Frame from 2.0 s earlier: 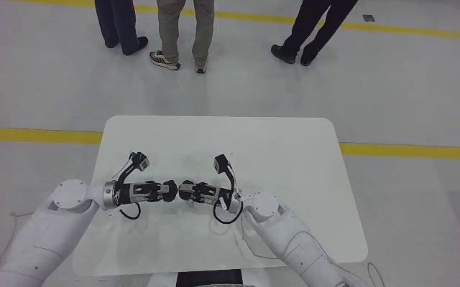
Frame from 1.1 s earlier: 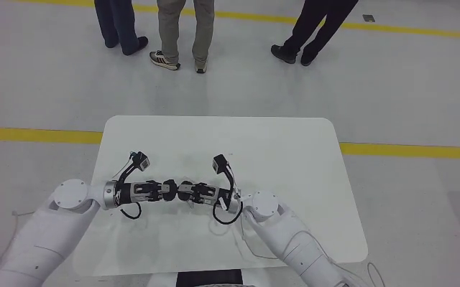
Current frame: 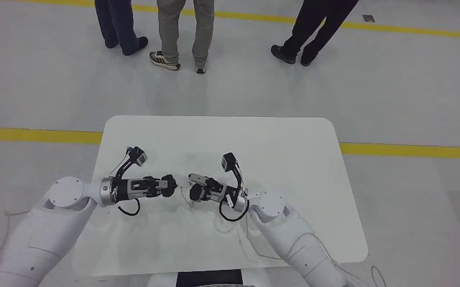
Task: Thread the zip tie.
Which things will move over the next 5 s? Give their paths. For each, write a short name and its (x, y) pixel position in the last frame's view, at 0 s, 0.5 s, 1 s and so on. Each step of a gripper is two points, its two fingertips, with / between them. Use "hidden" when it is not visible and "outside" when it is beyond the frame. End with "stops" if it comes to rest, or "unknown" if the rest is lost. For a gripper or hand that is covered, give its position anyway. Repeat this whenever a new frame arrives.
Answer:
small black zip tie: (175, 186) (160, 168) (149, 166) (139, 165) (135, 164) stops
left gripper: (175, 184)/(175, 187) (160, 166)/(160, 169) (149, 165)/(149, 167) (139, 164)/(139, 166) (135, 164)/(135, 166) stops
right gripper: (189, 176)/(190, 193) (189, 176)/(190, 193) (189, 176)/(190, 193) (189, 176)/(190, 193) (179, 177)/(190, 191) (167, 191)/(187, 194) (165, 192)/(188, 192) (164, 194)/(187, 190) (165, 202)/(186, 194) (167, 206)/(186, 197) (169, 206)/(186, 198)

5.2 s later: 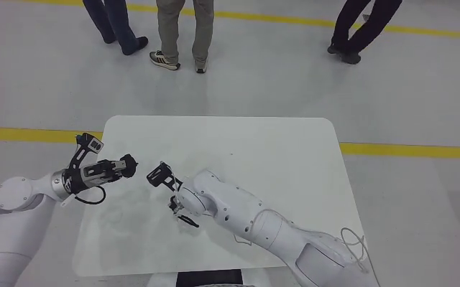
right gripper: (170, 207)/(185, 198) (174, 204)/(183, 198) (176, 203)/(183, 199) (178, 202)/(183, 198) (180, 200)/(183, 198) (181, 199)/(183, 198) (181, 199)/(183, 198) (178, 195)/(180, 194) (178, 179)/(180, 178) (180, 163)/(182, 162) (183, 147)/(185, 146)

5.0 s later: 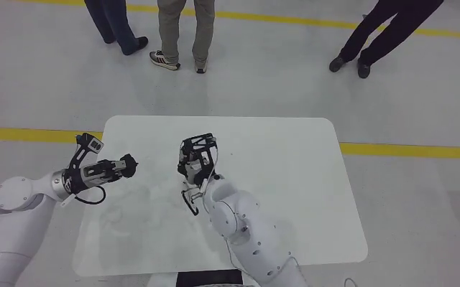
black zip tie: hidden (163, 143) (151, 146) (143, 148) (139, 150) (137, 150) (136, 150) stops
right gripper: (183, 147)/(185, 146) (162, 141)/(165, 141) (150, 144)/(152, 143) (142, 145)/(144, 145) (138, 147)/(140, 147) (136, 148)/(138, 147) (135, 148)/(137, 148) (132, 151)/(134, 150) stops

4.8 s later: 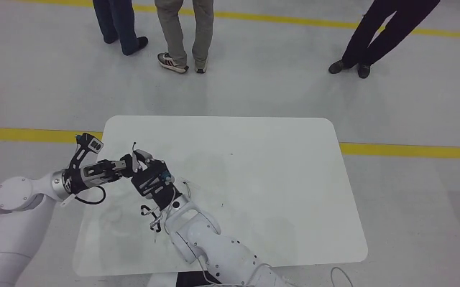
right gripper: (133, 151)/(135, 150) (133, 152)/(135, 151) (129, 154)/(131, 152) (127, 155)/(129, 153) (130, 155)/(132, 154) (135, 155)/(137, 154) (137, 156)/(140, 154) (134, 162)/(147, 154) (129, 176)/(167, 150) (129, 178)/(170, 150) (130, 175)/(172, 147)

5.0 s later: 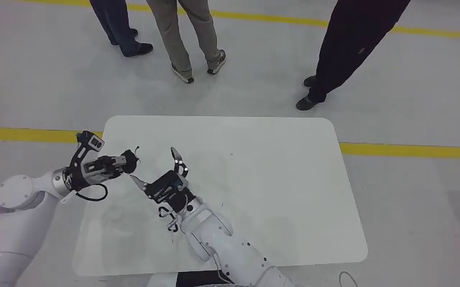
black zip tie: (136, 155) (134, 150) (133, 146) (131, 145) (133, 143) (135, 145) (135, 144) (135, 144) (135, 145) (137, 148) (145, 150)
small black zip tie: (137, 159) (136, 155) (135, 150) stops
left gripper: (135, 159)/(136, 161) (134, 154)/(135, 156) (133, 149)/(134, 151) (132, 148)/(133, 150) (134, 147)/(136, 149) stops
right gripper: (130, 175)/(172, 147) (135, 180)/(170, 150) (139, 186)/(169, 152) (141, 181)/(170, 146) (142, 171)/(170, 139) (140, 162)/(156, 142) (139, 160)/(148, 149) (136, 160)/(144, 151) (141, 156)/(144, 153) (147, 154)/(147, 151) (156, 152)/(157, 150)

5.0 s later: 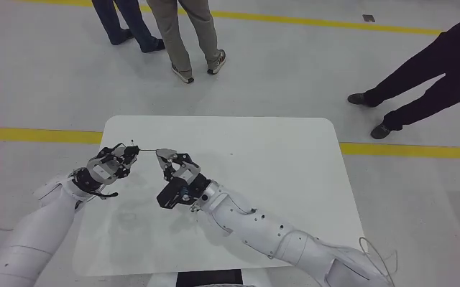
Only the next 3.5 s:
black zip tie: (145, 150) (154, 150) (157, 150) (158, 154) (157, 159) stops
right gripper: (156, 152)/(157, 150) (166, 151)/(167, 149) (169, 152)/(169, 150) (170, 153)/(171, 151) (169, 160)/(180, 149) (168, 171)/(199, 142) (178, 167)/(210, 141) (195, 160)/(221, 140)

